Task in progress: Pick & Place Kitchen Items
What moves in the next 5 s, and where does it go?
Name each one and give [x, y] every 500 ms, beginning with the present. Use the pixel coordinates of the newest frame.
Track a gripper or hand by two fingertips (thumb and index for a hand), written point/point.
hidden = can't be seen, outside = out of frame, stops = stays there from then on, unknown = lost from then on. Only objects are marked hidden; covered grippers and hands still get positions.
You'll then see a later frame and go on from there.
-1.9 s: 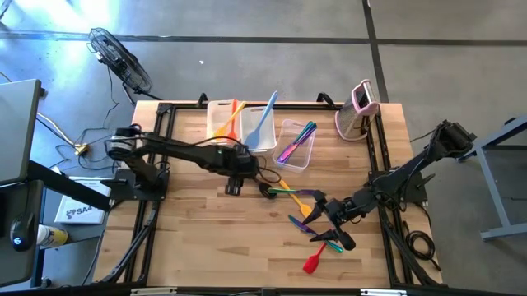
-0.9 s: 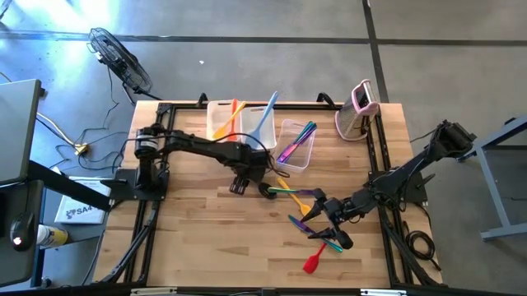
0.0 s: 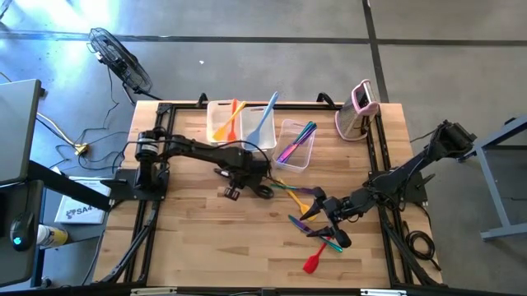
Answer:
black slotted spatula: [245, 183] [229, 197] hidden hidden [230, 107] [235, 107] [242, 105] [248, 110] [252, 118] [254, 122] [255, 124]
human hand: outside outside outside outside outside outside outside [232, 294]/[238, 289] [234, 294]/[239, 289] [235, 285]/[244, 286] [241, 282]/[254, 284]
robot's left gripper: [235, 188]/[234, 190] [221, 199]/[220, 201] [221, 202]/[221, 205] [246, 176]/[246, 179] [245, 116]/[245, 119] [242, 108]/[241, 110] [247, 109]/[245, 111] [253, 111]/[251, 113] [254, 119]/[252, 120] [256, 123]/[253, 124] [255, 124]/[253, 126]
robot's right gripper: [307, 236]/[301, 222] [307, 236]/[301, 222] [307, 237]/[301, 222] [308, 237]/[301, 223] [308, 237]/[301, 222] [299, 216]/[296, 199] stops

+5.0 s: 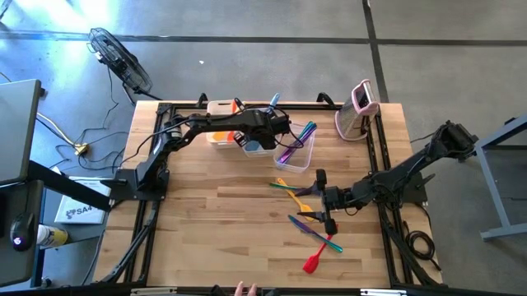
robot's left gripper: [255, 124]/[253, 126] [256, 124]/[254, 127] [257, 125]/[255, 127] [258, 116]/[250, 123] [254, 102]/[246, 110] [240, 155]/[241, 168] [223, 193]/[222, 206] [229, 203]/[229, 216] [231, 204]/[231, 217] [231, 206]/[230, 219] [228, 208]/[227, 221]
robot's right gripper: [297, 214]/[295, 198] [297, 214]/[295, 198] [297, 214]/[295, 198] [297, 214]/[295, 198] [296, 210]/[295, 194] [297, 198]/[298, 182] [314, 200]/[314, 187] [303, 195]/[303, 182] [300, 192]/[300, 180] [296, 196]/[295, 183] [298, 199]/[297, 187]

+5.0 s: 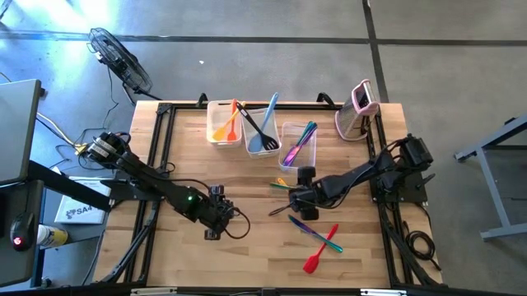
robot's left gripper: [228, 208]/[227, 221] [228, 208]/[226, 221] [228, 207]/[227, 220] [228, 208]/[227, 221] [233, 207]/[232, 220] [250, 177]/[249, 188] [262, 182]/[260, 193] [268, 190]/[266, 201] [270, 185]/[268, 196] [273, 187]/[271, 198] [275, 182]/[273, 192]

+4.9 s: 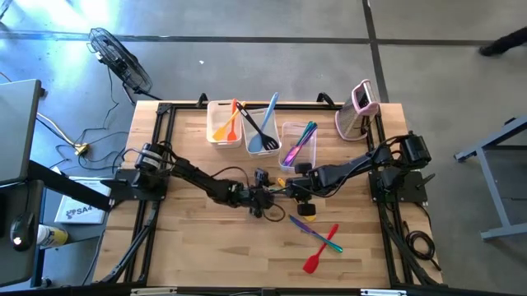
robot's left gripper: [275, 183]/[273, 194] [275, 188]/[274, 192] [274, 189]/[274, 189] [274, 189]/[274, 190] [275, 184]/[274, 189] [268, 180]/[267, 187] [264, 165]/[262, 172] [258, 152]/[257, 160] [257, 153]/[257, 161] [258, 147]/[257, 155] [264, 142]/[262, 157]
robot's right gripper: [296, 194]/[296, 192] [296, 194]/[296, 192] [295, 192]/[295, 190] [295, 189]/[295, 189] [296, 189]/[296, 189] [299, 187]/[299, 187] [297, 183]/[297, 183] [285, 164]/[285, 164] [280, 151]/[280, 151] [281, 150]/[281, 150] [284, 147]/[284, 147]

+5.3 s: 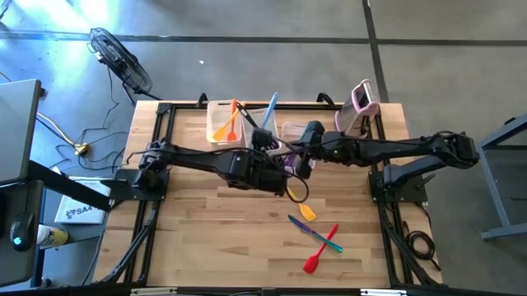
iridescent table knife: hidden hidden hidden hidden hidden hidden [305, 122] [306, 124] [301, 132] [296, 136] [292, 138]
robot's left gripper: [265, 137]/[262, 152] [261, 142]/[260, 157] [262, 150]/[262, 166] [256, 155]/[254, 173] [269, 183]/[262, 201] [263, 178]/[258, 197] [220, 133]/[225, 152] [201, 139]/[208, 156] [209, 151]/[215, 167] stops
robot's right gripper: [290, 139]/[290, 139] [302, 126]/[302, 126] [295, 134]/[295, 133] [276, 147]/[276, 147] [277, 148]/[277, 148] [282, 145]/[282, 144] [307, 128]/[307, 128] [310, 127]/[310, 127] [299, 137]/[299, 137] [295, 136]/[295, 136] [292, 138]/[292, 138]

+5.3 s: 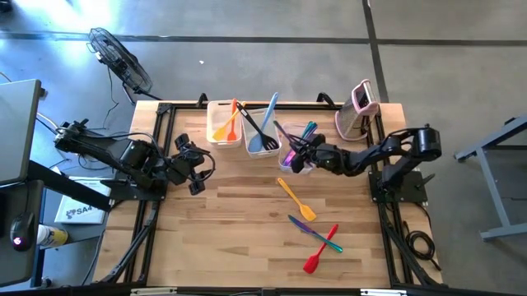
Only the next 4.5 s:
iridescent table knife: [290, 140] [291, 139] [291, 140] [290, 141] [289, 141] [291, 132] [300, 133] [298, 142] [291, 148] [291, 153]
robot's left gripper: [210, 153]/[215, 169] [210, 153]/[215, 168] [210, 153]/[215, 168] [210, 153]/[215, 168] [210, 153]/[216, 168] [210, 150]/[215, 166] [198, 140]/[206, 154] [187, 153]/[191, 168] [188, 160]/[190, 175] [190, 166]/[190, 181]
robot's right gripper: [290, 143]/[290, 143] [291, 142]/[291, 141] [292, 143]/[292, 143] [292, 146]/[292, 146] [290, 145]/[290, 145] [291, 136]/[291, 136] [302, 137]/[302, 137] [298, 149]/[298, 149] [287, 143]/[287, 143] [300, 168]/[300, 168]

